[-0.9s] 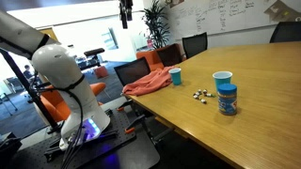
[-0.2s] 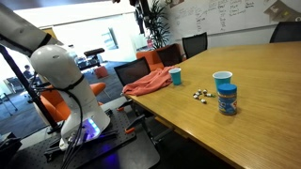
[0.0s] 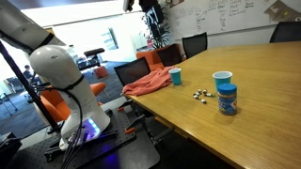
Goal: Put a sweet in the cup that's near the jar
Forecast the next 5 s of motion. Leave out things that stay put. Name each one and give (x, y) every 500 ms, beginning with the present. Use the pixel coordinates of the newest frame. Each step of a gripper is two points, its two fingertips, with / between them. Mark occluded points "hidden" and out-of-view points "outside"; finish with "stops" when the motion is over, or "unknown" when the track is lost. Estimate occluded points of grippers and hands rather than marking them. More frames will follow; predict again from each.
small wrapped sweet: (203, 101) (203, 101) (203, 101) (203, 101) (203, 101) (203, 101) (203, 101) (204, 99) (209, 78) (213, 60) (217, 56)
gripper: (163, 35)/(157, 38) (186, 58)/(179, 57) (189, 69)/(182, 67) (195, 79)/(189, 74) (197, 94)/(193, 86) (203, 98)/(198, 90) (205, 102)/(202, 95) (206, 101)/(205, 99) (210, 92)/(209, 91) (218, 54)/(217, 54) (220, 56)/(219, 55)

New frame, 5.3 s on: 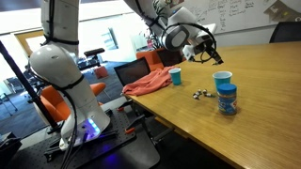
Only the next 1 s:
gripper: (222, 63)/(220, 61) (224, 67)/(219, 61) (214, 62)/(208, 56)

